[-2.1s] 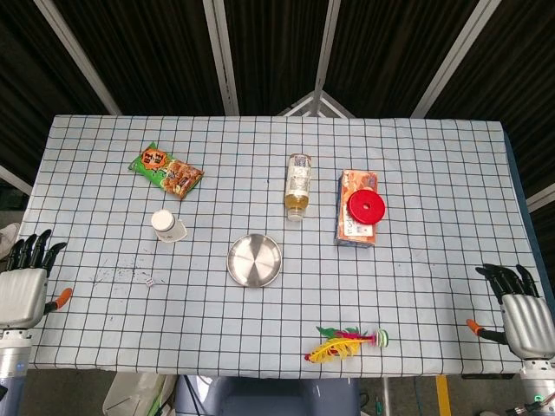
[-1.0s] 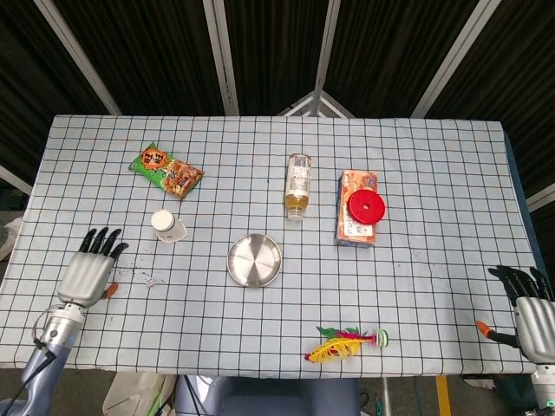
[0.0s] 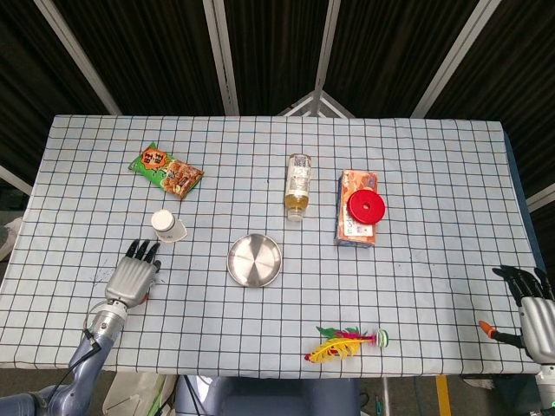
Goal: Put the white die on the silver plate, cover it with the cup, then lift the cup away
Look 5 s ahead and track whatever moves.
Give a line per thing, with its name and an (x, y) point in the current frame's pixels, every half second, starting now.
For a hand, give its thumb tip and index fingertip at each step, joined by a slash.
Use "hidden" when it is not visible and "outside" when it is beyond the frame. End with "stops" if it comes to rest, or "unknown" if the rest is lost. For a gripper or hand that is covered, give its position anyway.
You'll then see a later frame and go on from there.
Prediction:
small white die: hidden hidden hidden hidden hidden hidden (158, 283) (187, 288) (236, 270) (265, 268) (265, 268)
left robot hand: (148, 292)/(159, 268) (152, 290)/(160, 271) (151, 289)/(158, 273) (149, 287)/(155, 275) (149, 286)/(154, 276) (148, 287)/(151, 278) (156, 287)/(159, 278) (187, 293)/(191, 283) (236, 275)/(240, 266) (261, 271)/(267, 262) (255, 265)/(261, 253)

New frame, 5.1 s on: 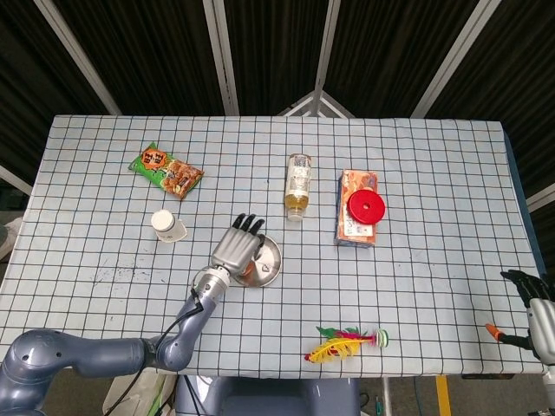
white paper cup: (168, 226) (168, 226) (168, 226) (168, 226) (168, 226) (168, 226) (168, 226) (169, 226) (166, 227) (165, 226) (187, 226)
left robot hand: (253, 264)/(259, 251) (204, 265)/(220, 209) (152, 258)/(161, 198) (157, 247)/(166, 193) (158, 240)/(167, 197) (158, 238)/(167, 201) (160, 236)/(170, 201) (163, 237)/(173, 203) (163, 237)/(170, 208) (161, 236)/(165, 213) (183, 236)/(188, 211)
right robot hand: (487, 325)/(501, 273) (484, 326)/(497, 274) (480, 328)/(494, 276) (481, 328)/(494, 276) (481, 328)/(494, 276) (480, 328)/(493, 277) stops

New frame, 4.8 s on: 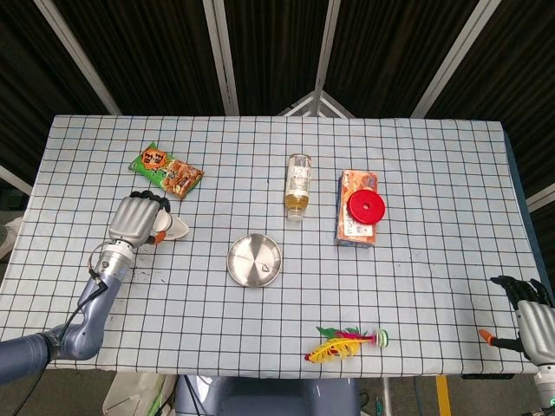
white paper cup: (168, 224) (216, 228) (265, 263) (268, 263) (258, 257) (256, 256) (255, 255) (255, 257) (258, 270) (253, 272) (250, 261)
round silver plate: (254, 260) (254, 260) (254, 260) (254, 261) (254, 261) (254, 261) (253, 261) (254, 262) (256, 271) (254, 273) (249, 266)
left robot hand: (165, 234)/(168, 211) (210, 238)/(217, 212) (265, 271)/(278, 248) (265, 271)/(281, 247) (257, 266)/(270, 241) (255, 264)/(268, 242) (253, 264)/(269, 242) (254, 266)/(270, 245) (259, 280)/(271, 263) (253, 283)/(265, 266) (250, 271)/(266, 251)
right robot hand: (480, 330)/(491, 279) (479, 330)/(490, 279) (487, 331)/(500, 279) (489, 331)/(503, 280) (489, 331)/(504, 280) (487, 331)/(502, 280) stops

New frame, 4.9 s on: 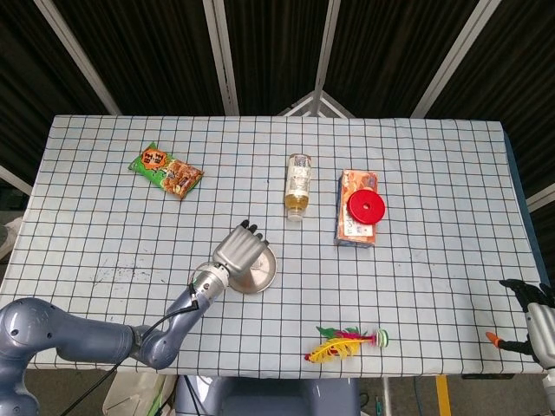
white paper cup: (250, 261) (252, 263) (248, 267) (249, 269) (250, 266) (250, 265) (255, 276) (253, 280) (247, 273) (242, 257) (245, 257)
round silver plate: (249, 266) (250, 267) (250, 268) (251, 268) (251, 268) (251, 268) (254, 277) (254, 281) (251, 277) (246, 264) (246, 264)
left robot hand: (249, 270)/(265, 250) (252, 273)/(271, 255) (247, 277)/(260, 262) (251, 281)/(260, 268) (254, 275)/(262, 263) (255, 272)/(263, 260) (263, 287)/(270, 277) (261, 292)/(266, 284) (254, 282)/(257, 275) (250, 265)/(252, 257) (256, 265)/(257, 258)
right robot hand: (486, 333)/(499, 282) (486, 334)/(499, 282) (484, 334)/(497, 282) (483, 334)/(496, 283) (483, 335)/(495, 284) (483, 335)/(495, 284) (482, 336)/(494, 284) (481, 337)/(493, 286) stops

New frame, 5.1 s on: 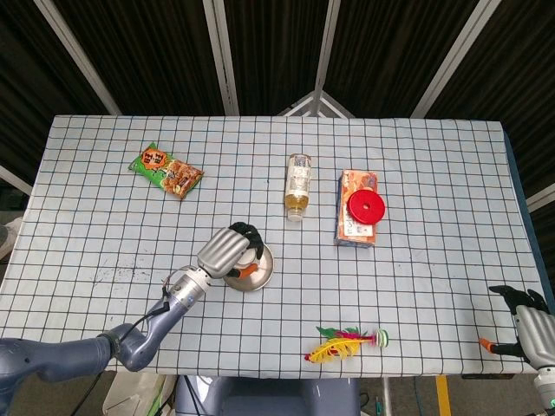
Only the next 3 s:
white paper cup: (245, 257) (204, 234) (162, 237) (167, 233) stops
left robot hand: (257, 265)/(258, 258) (216, 242)/(218, 234) (174, 242)/(174, 234) (179, 239)/(179, 232) (178, 244)/(182, 210) (144, 242)/(141, 191) (99, 265)/(91, 220)

